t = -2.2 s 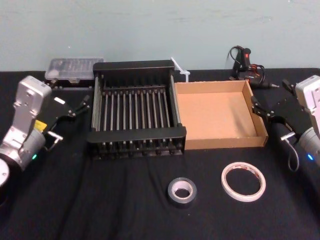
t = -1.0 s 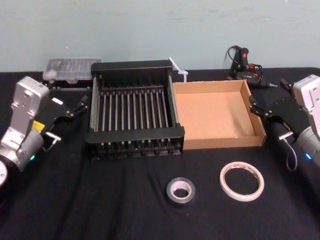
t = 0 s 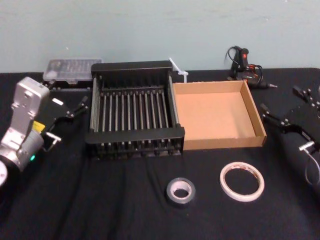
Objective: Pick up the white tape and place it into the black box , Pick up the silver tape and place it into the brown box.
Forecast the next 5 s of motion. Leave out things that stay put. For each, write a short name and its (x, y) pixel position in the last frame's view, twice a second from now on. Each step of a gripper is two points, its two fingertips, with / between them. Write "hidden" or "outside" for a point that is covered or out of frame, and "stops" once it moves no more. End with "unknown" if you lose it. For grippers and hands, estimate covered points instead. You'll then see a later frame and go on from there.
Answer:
robot's right gripper: (265, 106)/(295, 90) (256, 137)/(283, 121) (249, 161)/(274, 144) (245, 168)/(268, 151) (241, 170)/(264, 154) (241, 171)/(264, 156) (241, 173)/(263, 157) (241, 173)/(264, 157) (241, 173)/(263, 157) (243, 171)/(260, 159) (249, 168)/(256, 163)

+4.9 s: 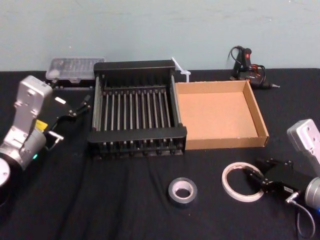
white tape roll: (243, 182) (242, 181) (240, 177) (234, 160) (224, 136) (213, 113) (198, 103) (179, 98) (166, 97) (158, 95) (154, 108)
robot's right gripper: (247, 168)/(257, 162) (252, 166)/(255, 165) (251, 165)/(253, 163) (246, 144)/(248, 142) (234, 119)/(237, 117) (225, 99)/(228, 97) (210, 89)/(213, 87) (190, 84)/(192, 82) (174, 81)/(176, 79) (167, 81)/(169, 78) (166, 81)/(170, 78)

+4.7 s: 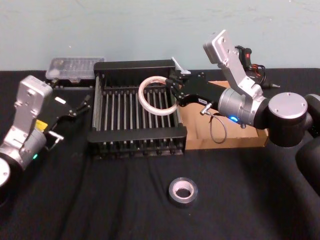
white tape roll: (158, 95) (151, 116) (153, 121) (154, 125) stops
robot's right gripper: (167, 81)/(170, 79) (164, 83)/(171, 76) (159, 87)/(176, 72) (158, 89)/(178, 70) (170, 88)/(191, 69) (193, 111)/(215, 89) (191, 147)/(209, 122) (184, 167)/(200, 142) (181, 179)/(197, 154) (181, 186)/(196, 161) (180, 187)/(194, 163)

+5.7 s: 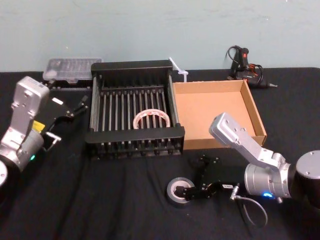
silver tape roll: (181, 193) (181, 193) (183, 188) (186, 187) (187, 187) (200, 161) (212, 135) (216, 123) (217, 116) (218, 108) (217, 113)
robot's right gripper: (179, 188)/(193, 164) (180, 185)/(191, 166) (184, 179)/(189, 171) (186, 177)/(188, 173) (186, 175)/(189, 171) (199, 155)/(201, 151) (216, 123)/(220, 120) (222, 106)/(225, 103) (222, 99)/(226, 97) (222, 99)/(226, 97) (217, 102)/(229, 94)

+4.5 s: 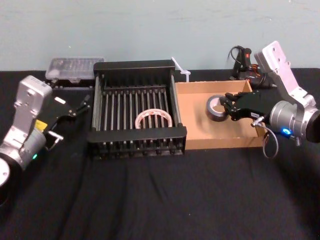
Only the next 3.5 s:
silver tape roll: (218, 108) (217, 113) (216, 117) (215, 122) stops
robot's right gripper: (222, 99)/(226, 97) (217, 102)/(229, 94) (212, 105)/(234, 91) (215, 100)/(239, 85) (223, 92)/(251, 74) (227, 101)/(255, 84) stops

